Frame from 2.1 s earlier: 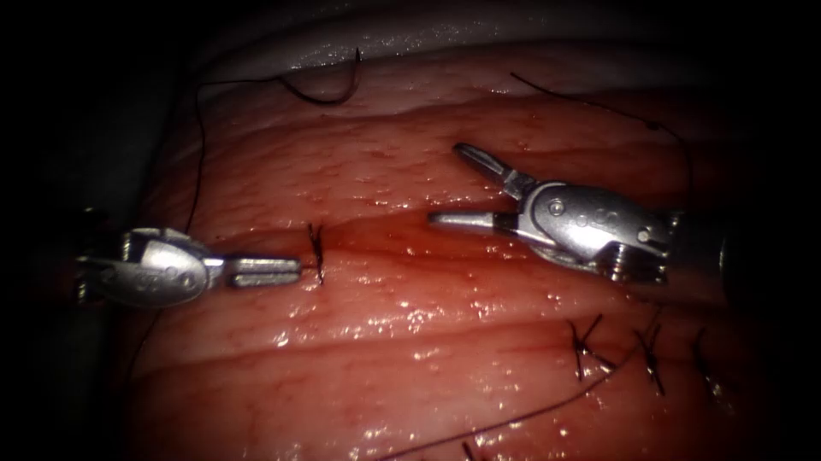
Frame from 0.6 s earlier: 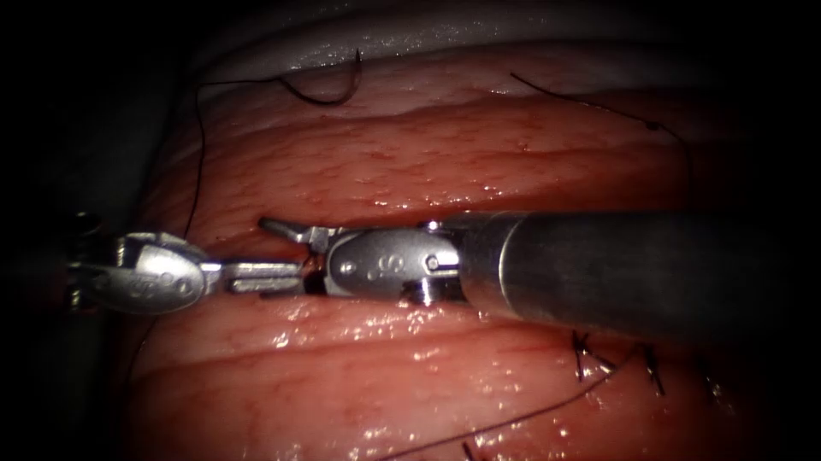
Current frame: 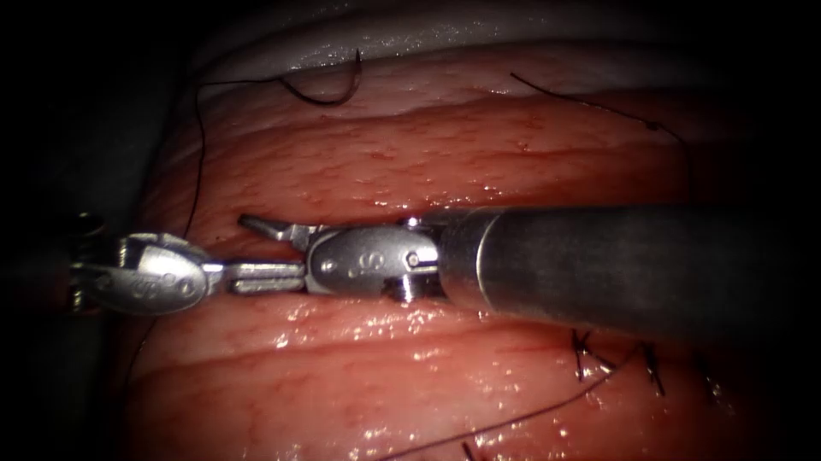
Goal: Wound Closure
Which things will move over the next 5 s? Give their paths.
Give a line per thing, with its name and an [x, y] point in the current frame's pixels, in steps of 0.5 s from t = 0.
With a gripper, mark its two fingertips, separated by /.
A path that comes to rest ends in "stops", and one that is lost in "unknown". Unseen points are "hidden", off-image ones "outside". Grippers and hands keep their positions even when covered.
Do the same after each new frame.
curved suture needle: [330, 97] [330, 97] [330, 97] [330, 97] [330, 97] [330, 97] [330, 97] [330, 97] [327, 96] [325, 103] [367, 157]
long black suture thread: [196, 195] [196, 195] [196, 195] [196, 195] [196, 195] [196, 195] [196, 195] [196, 195] [197, 193] [206, 176] [242, 133]
short black thread piece: [299, 274] [267, 307] [236, 339] [229, 348] [229, 340] stops
left gripper: [305, 269]/[305, 284] [271, 305]/[270, 320] [236, 340]/[235, 355] [231, 350]/[231, 380] [207, 347]/[205, 393] [235, 235]/[251, 294] [316, 49]/[364, 123] [337, 40]/[387, 103] [341, 58]/[379, 102] [365, 100]/[372, 116] [416, 200]/[415, 221]
right gripper: [240, 219]/[241, 287] [292, 209]/[289, 280] [344, 199]/[337, 274] [369, 196]/[362, 274] [380, 200]/[373, 277] [418, 196]/[406, 273] [472, 188]/[454, 265] [487, 180]/[466, 258] [484, 179]/[463, 257] [488, 171]/[467, 242] [502, 134]/[485, 180]

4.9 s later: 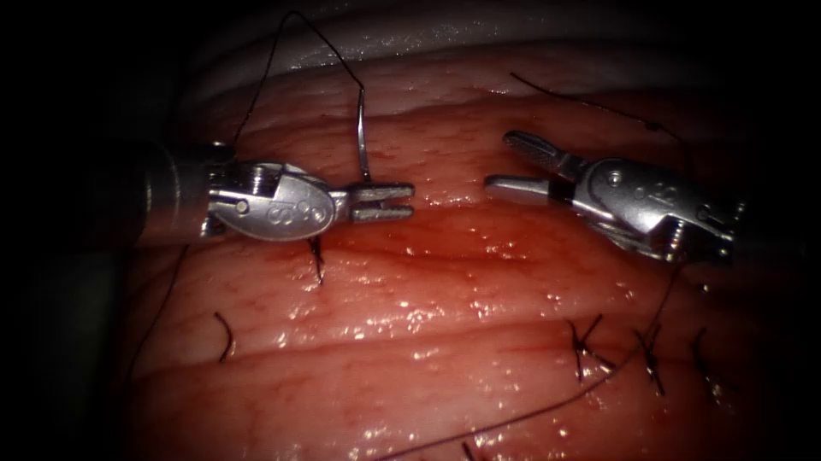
curved suture needle: [363, 149] [384, 190] [384, 204] [387, 211] [395, 216] [405, 219] [413, 187] [410, 169] [374, 180] [371, 185] [369, 203]
long black suture thread: [240, 132] [250, 138] [248, 136] [247, 136] [249, 137] [253, 138] [250, 138] [244, 155] [220, 181] [218, 190] [219, 200]
left gripper: [413, 190]/[413, 210] [427, 243]/[425, 265] [430, 255]/[427, 275] [434, 262]/[431, 282] [425, 242]/[426, 296] [413, 215]/[417, 313] [400, 252]/[404, 302] [395, 269]/[398, 281] [384, 285]/[387, 299] [379, 291]/[384, 309] [370, 292]/[375, 312]
right gripper: [505, 136]/[485, 183] [488, 129]/[488, 168] [425, 149]/[432, 174] [375, 161]/[381, 188] [364, 176]/[367, 196] [362, 192]/[362, 202] [372, 143]/[372, 156] [375, 111]/[372, 129] [339, 121]/[334, 143] [336, 126]/[331, 149] [332, 151]/[329, 174]

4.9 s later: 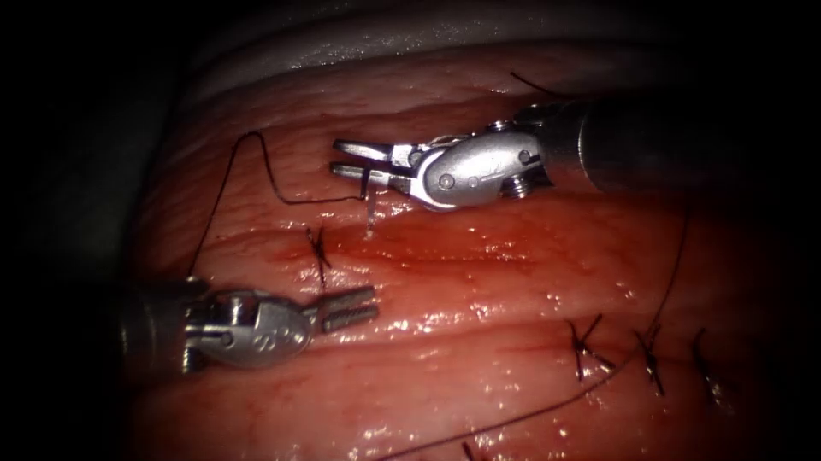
curved suture needle: [369, 200] [368, 215] [375, 259] [369, 257] [361, 270] [374, 281] [384, 288] [390, 291] [396, 299] [394, 271] [388, 239]
long black suture thread: [219, 197] [218, 213] [224, 234] [222, 236] [226, 238] [239, 243] [248, 246] [248, 246] [252, 247] [238, 246] [232, 233]
short black thread piece: hidden hidden hidden [222, 344] [224, 350] [233, 353] [238, 354] [236, 352] [236, 354] hidden hidden
left gripper: [373, 292]/[378, 311] [358, 295]/[363, 314] [344, 280]/[349, 301] [344, 283]/[349, 303] [340, 287]/[344, 305] [335, 283]/[340, 302] [333, 280]/[337, 301] [333, 280]/[337, 302] [335, 287]/[340, 305] [371, 308]/[375, 324] [384, 320]/[388, 338]
right gripper: [333, 145]/[330, 168] [327, 177]/[325, 200] [340, 229]/[336, 251] [335, 230]/[330, 255] [327, 248]/[323, 271] [339, 261]/[336, 285] [349, 269]/[346, 294] [354, 270]/[351, 295] [362, 283]/[372, 304] [358, 251]/[360, 273] [352, 198]/[350, 221]

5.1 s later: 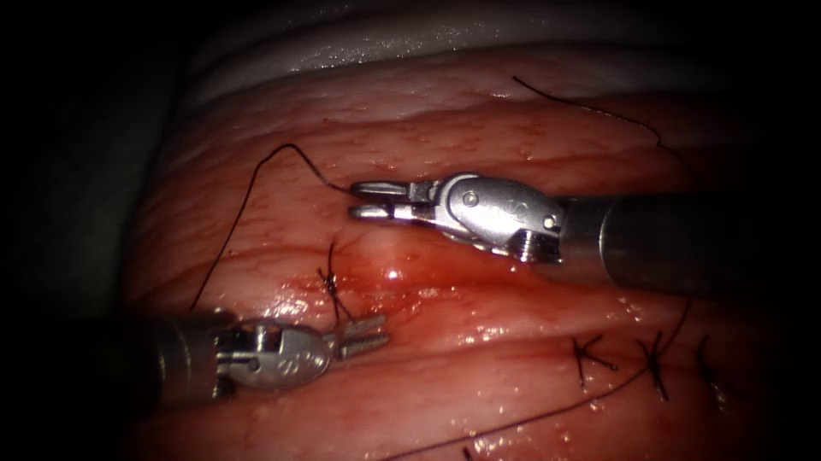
curved suture needle: [387, 234] [381, 224] [376, 252] [376, 256] [380, 248] [388, 257] [397, 281] [386, 265] [387, 260] [385, 265] [381, 271]
long black suture thread: [232, 229] [240, 190] [246, 198] [243, 202] [237, 203] [241, 207] [247, 216] [238, 208] stops
left gripper: [385, 321]/[389, 339] [382, 319]/[386, 338] [377, 319]/[381, 336] [375, 316]/[378, 334] [375, 311]/[378, 332] [375, 312]/[379, 332] [375, 309]/[380, 336] [370, 287]/[381, 343] [398, 287]/[408, 337] [415, 293]/[422, 328] [427, 298]/[432, 319]
right gripper: [351, 188]/[349, 211] [343, 172]/[341, 187] [336, 211]/[335, 225] [340, 204]/[336, 233] [347, 178]/[340, 220] [351, 196]/[349, 208] [373, 217]/[371, 230] [405, 151]/[395, 185] [415, 142]/[403, 179] [417, 148]/[406, 184] [419, 154]/[408, 191]

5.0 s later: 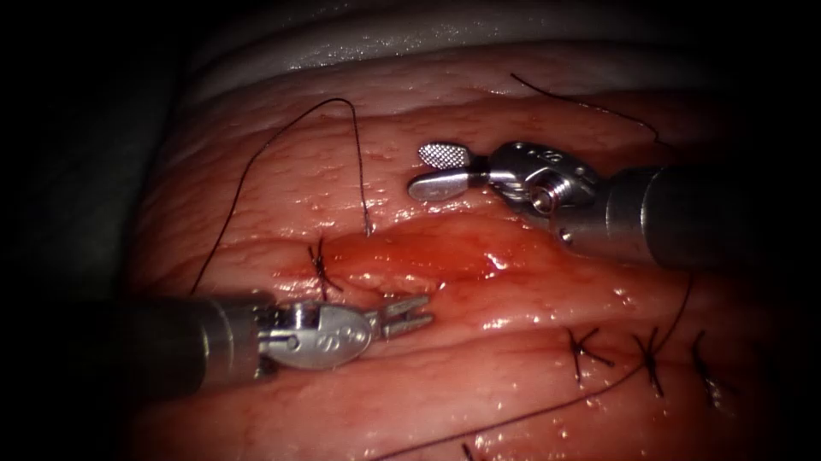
curved suture needle: [381, 271] [390, 306] [378, 278] [350, 127] [369, 137] [385, 213] [398, 227] [403, 232] [404, 239] [412, 238] [422, 234]
long black suture thread: [233, 206] [222, 234] [218, 241] [238, 207] [240, 204] [241, 199] [242, 199] [242, 199] [242, 199] [245, 195] [248, 191]
left gripper: [427, 298]/[432, 319] [427, 333]/[427, 355] [414, 302]/[412, 332] [401, 162]/[402, 195] [421, 178]/[423, 208] [434, 269]/[434, 293] [443, 286]/[443, 308] [449, 288]/[448, 309] [449, 295]/[448, 316] [424, 292]/[425, 324] [384, 277]/[388, 309]
right gripper: [419, 154]/[408, 191] [418, 161]/[408, 198] [426, 176]/[417, 213] [440, 188]/[430, 223] [444, 193]/[436, 222] [443, 193]/[443, 214] [415, 205]/[415, 226] [379, 218]/[382, 236] [367, 233]/[370, 247] [378, 230]/[377, 239] [389, 210]/[389, 220]

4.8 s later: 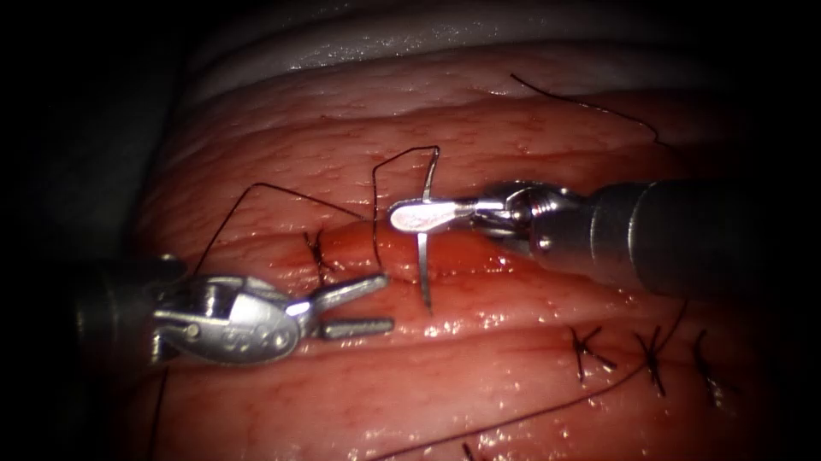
curved suture needle: [423, 230] [419, 239] [412, 244] [397, 249] [386, 245] [378, 246] [373, 260] [373, 280] [375, 277] [376, 266] [378, 256]
long black suture thread: [248, 191] [249, 191] [249, 188] [244, 188] [241, 193] [238, 196] stops
left gripper: [387, 279]/[394, 325] [380, 273]/[380, 284] [373, 270]/[370, 279] [385, 273]/[379, 279] [377, 281]/[372, 289] [369, 285]/[363, 299] [367, 280]/[358, 306] [367, 269]/[362, 310] [354, 315]/[359, 352] [363, 325]/[368, 359] [373, 335]/[376, 365]
right gripper: [391, 210]/[390, 219] [386, 209]/[387, 222] [379, 211]/[380, 225] [364, 210]/[365, 226] [357, 198]/[356, 214] [354, 190]/[350, 207] [354, 201]/[348, 223] [350, 234]/[344, 255] [351, 230]/[346, 252] [352, 216]/[347, 236] [353, 201]/[348, 219]

